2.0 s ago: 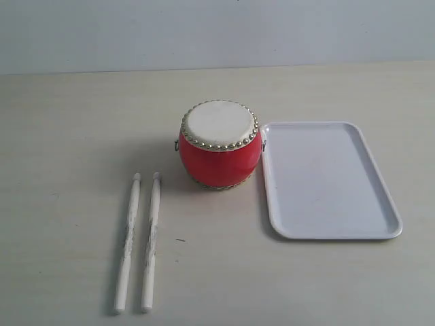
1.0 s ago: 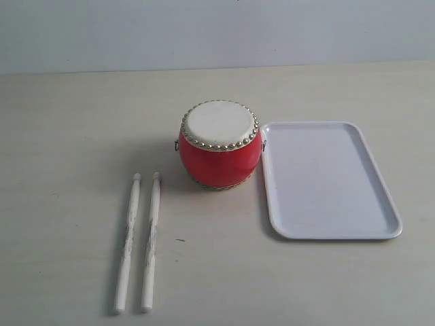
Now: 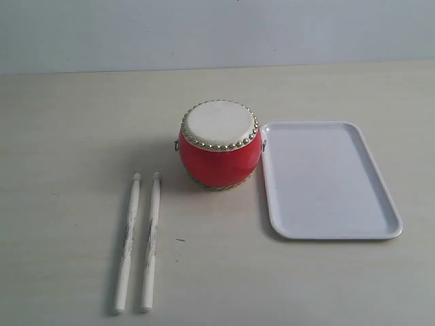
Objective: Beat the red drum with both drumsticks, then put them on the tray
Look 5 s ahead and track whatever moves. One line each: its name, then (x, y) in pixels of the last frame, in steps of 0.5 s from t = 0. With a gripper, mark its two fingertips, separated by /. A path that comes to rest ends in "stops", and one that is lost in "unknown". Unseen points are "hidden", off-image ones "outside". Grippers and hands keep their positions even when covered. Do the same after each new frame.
robot's left gripper: outside outside outside outside outside outside outside outside (51, 94)/(51, 94) (93, 137)/(94, 137) (104, 197)/(104, 197)

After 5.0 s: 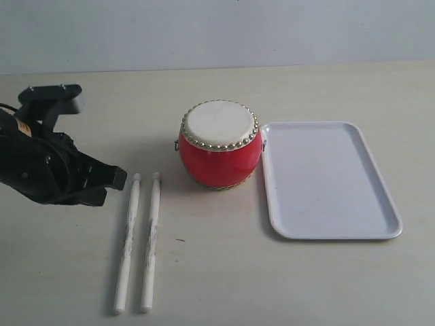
white drumstick: (128, 243) (128, 243) (128, 243) (128, 243) (128, 243) (129, 243) (133, 243) (133, 244) (122, 247) (120, 238) (121, 192)
white drumstick: (152, 242) (152, 242) (152, 242) (152, 242) (152, 242) (153, 242) (155, 242) (157, 243) (162, 244) stops
robot's left gripper: (104, 197)/(104, 197) (103, 218)/(129, 217) (122, 229)/(147, 228) (128, 223)/(153, 224) (124, 225)/(149, 227) (122, 227)/(147, 230) (125, 229)/(149, 232) (128, 232)/(146, 234) (128, 236)/(139, 238) (127, 232)/(137, 235) (130, 189)/(140, 192)

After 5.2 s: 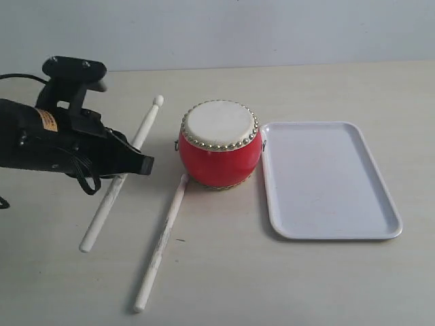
white drumstick: (122, 174) (73, 182) (72, 182) (71, 182) (70, 184) (70, 190) (69, 195) (68, 198) (68, 198) (68, 200) (67, 203)
white drumstick: (162, 244) (162, 244) (162, 244) (162, 244) (162, 244) (162, 244) (159, 243) (160, 234) (162, 231) (160, 229) (157, 226)
red drum: (220, 145) (220, 145) (220, 145) (220, 145) (220, 145) (220, 145) (221, 144) (225, 141) (227, 138) stops
robot's left gripper: (128, 164)/(139, 167) (77, 164)/(88, 168) (73, 164)/(85, 168) (73, 164)/(85, 168) (73, 168)/(85, 172) (73, 172)/(85, 176) (73, 179)/(84, 183) (73, 180)/(84, 184) (73, 180)/(84, 185) (73, 181)/(84, 185) (72, 184)/(84, 189)
robot's right gripper: outside outside outside (281, 89)/(281, 89) (179, 195)/(179, 195) (184, 217)/(195, 215) (149, 229)/(179, 227) (170, 231)/(199, 228) (175, 236)/(200, 231) (140, 227)/(167, 226) (143, 227)/(168, 227)

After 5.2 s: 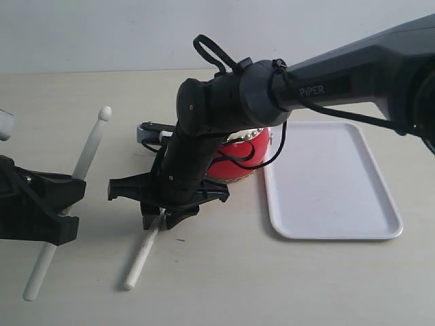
white drumstick: (67, 204) (67, 204) (67, 204) (67, 204) (68, 201) (75, 123) (73, 87) (92, 124) (113, 102) (133, 105) (137, 133)
white drumstick: (156, 225) (176, 221) (211, 219) (213, 219) (172, 168) (260, 102) (316, 101) (319, 90) (319, 103) (317, 95) (315, 123)
robot's left gripper: (72, 185)/(84, 189) (72, 185)/(84, 189) (72, 185)/(84, 189) (72, 185)/(84, 189) (72, 182)/(84, 187) (75, 135)/(87, 143) (92, 69)/(100, 83) (107, 113)/(112, 125) (129, 92)/(133, 104) (146, 95)/(150, 106) (134, 112)/(142, 121)
robot's right gripper: (144, 227)/(169, 226) (162, 224)/(183, 222) (212, 238)/(228, 232) (214, 235)/(224, 230) (176, 191)/(186, 184) (277, 105)/(286, 94) (317, 109)/(322, 97) (335, 103)/(339, 90) (335, 114)/(338, 102) (334, 106)/(337, 94) (322, 150)/(330, 140)

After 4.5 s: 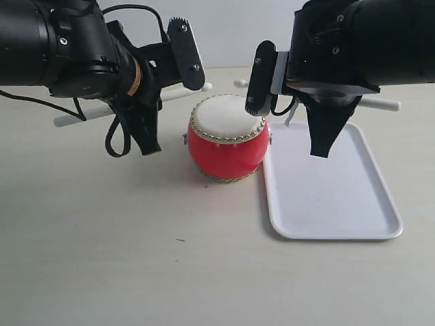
white drumstick: (133, 105) (137, 133) (145, 152) (149, 148) (143, 148) (141, 112) (148, 116) (158, 152) (150, 88) (154, 131) (156, 148)
white drumstick: (317, 95) (315, 123) (315, 144) (313, 136) (307, 126) (304, 143) (314, 130) (330, 99) (304, 164) (322, 117) (331, 90)
robot's left gripper: (146, 95)/(150, 106) (134, 112)/(142, 121) (162, 141)/(170, 150) (153, 99)/(162, 108) (148, 141)/(155, 150) (151, 79)/(161, 88) (156, 105)/(164, 114) (163, 140)/(170, 149) (150, 79)/(159, 89) (156, 110)/(164, 120) (160, 151)/(166, 160)
robot's right gripper: (334, 106)/(337, 94) (322, 150)/(330, 140) (322, 157)/(329, 147) (319, 153)/(326, 143) (318, 146)/(325, 136) (308, 165)/(316, 156) (318, 142)/(326, 132) (328, 112)/(337, 102) (308, 176)/(316, 166) (315, 147)/(323, 137) (338, 96)/(348, 86)

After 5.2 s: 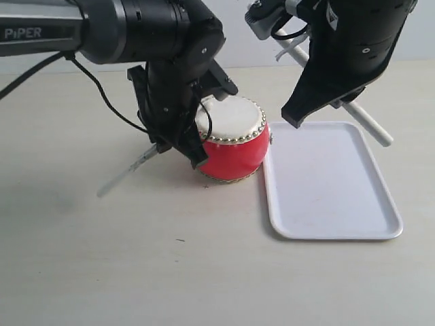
white drumstick: (156, 148) (144, 92) (197, 51) (304, 61) (324, 106) (304, 147) (296, 173) (301, 178) (286, 173) stops
white drumstick: (333, 86) (312, 135) (322, 129) (355, 86) (347, 123) (334, 165) (331, 184) (335, 185) stops
white rectangular tray: (329, 181) (329, 181) (329, 181) (329, 181) (329, 181) (324, 186) (318, 193) stops
robot's left gripper: (159, 140)/(165, 149) (138, 55)/(147, 66) (162, 57)/(173, 66) (333, 8)/(346, 11) (319, 117)/(329, 121) (308, 133)/(318, 136) (300, 157)/(301, 157) (303, 156)/(303, 156) (319, 103)/(320, 103) outside outside
robot's right gripper: (331, 103)/(341, 93) (307, 184)/(314, 175) (314, 154)/(321, 145) (348, 108)/(358, 103) (343, 127)/(353, 124) (329, 180)/(338, 177) (347, 134)/(370, 129) (352, 114)/(375, 108) (364, 77)/(390, 72) outside outside

